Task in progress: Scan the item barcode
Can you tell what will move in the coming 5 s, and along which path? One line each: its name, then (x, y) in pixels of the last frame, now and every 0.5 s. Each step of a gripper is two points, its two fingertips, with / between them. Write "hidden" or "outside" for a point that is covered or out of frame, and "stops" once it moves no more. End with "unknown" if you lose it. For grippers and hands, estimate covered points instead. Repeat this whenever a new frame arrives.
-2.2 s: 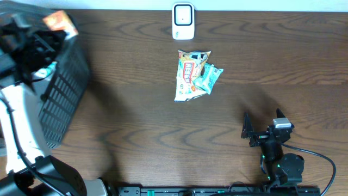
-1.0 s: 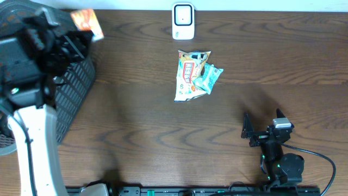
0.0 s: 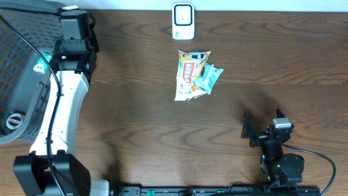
small orange tissue pack: hidden hidden hidden hidden hidden hidden hidden (119, 47) (159, 57) (178, 63) (194, 57)
small teal tissue pack: (43, 63) (22, 58) (21, 58) (21, 58) (19, 59) stops
grey plastic basket: (36, 69) (28, 65) stops
dark packet with round label: (14, 121) (12, 114) (12, 114) (12, 114) (7, 116) (2, 118) stops
robot's left gripper: (72, 36)/(74, 36) (50, 40)/(52, 39) (67, 44)/(70, 43) (65, 73)/(67, 73) (47, 84)/(49, 83) (34, 90)/(36, 89) (60, 63)/(62, 62) (121, 55)/(123, 54) (153, 68)/(154, 67) (170, 70)/(171, 70) (174, 55)/(176, 54)

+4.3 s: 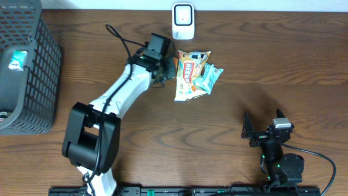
small orange tissue pack: (172, 65) (187, 60) (203, 54) (214, 63) (227, 79) stops
small teal tissue pack: (18, 60) (18, 60) (18, 60) (18, 60) (18, 60) (18, 60) hidden (18, 60) (18, 60) (18, 60) (24, 65)
dark packet with round label: (2, 118) (2, 118) (2, 118) (2, 118) (2, 118) (2, 118) hidden hidden hidden hidden (8, 125)
robot's left gripper: (167, 72)/(168, 72) (171, 65)/(173, 64) (195, 59)/(197, 58) (202, 69)/(206, 69) (201, 63)/(213, 62) (150, 25)/(165, 23) (33, 24)/(43, 17) outside outside outside outside

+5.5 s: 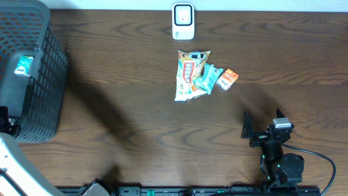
small teal tissue pack: (24, 65) (26, 71) (27, 76) (28, 76) (28, 76) (28, 77) (31, 79) stops
grey plastic basket: (30, 72) (31, 76) (32, 81) (32, 82) (32, 82) (32, 83) (34, 87) stops
dark packet with round label: (8, 126) (10, 131) (12, 136) (12, 137) (12, 137) (12, 138) (10, 140) stops
robot's left gripper: outside (2, 140)/(2, 139) outside outside outside outside outside outside outside outside outside

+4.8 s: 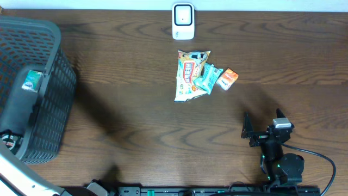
robot's left gripper: outside outside outside outside outside outside outside outside outside outside/(15, 65) (7, 73)/(28, 66)

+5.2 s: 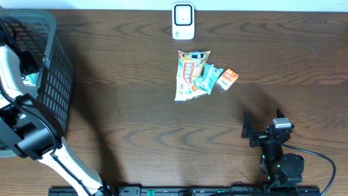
small teal tissue pack: (30, 75) (30, 75) (30, 75) (30, 75) (30, 76) hidden hidden (102, 32) (181, 43) (207, 55) (217, 60)
robot's left gripper: (10, 76)/(30, 71) (12, 73)/(31, 67) (23, 78)/(42, 74) (24, 78)/(40, 74) (30, 82)/(31, 81) (10, 71)/(12, 70) (12, 54)/(13, 53) (116, 41)/(117, 41) (183, 53)/(185, 53) (205, 68)/(207, 68) (212, 67)/(218, 66)

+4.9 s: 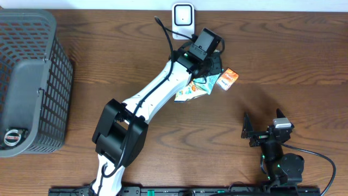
small teal tissue pack: (215, 59) (223, 66) stops
robot's left gripper: (212, 67)/(217, 66) (209, 66)/(217, 65) (167, 35)/(188, 33) (44, 65)/(65, 48) outside outside outside/(3, 124) (2, 148)/(7, 127) (5, 147)/(11, 127) (5, 140)/(12, 120) (7, 144)/(14, 125)

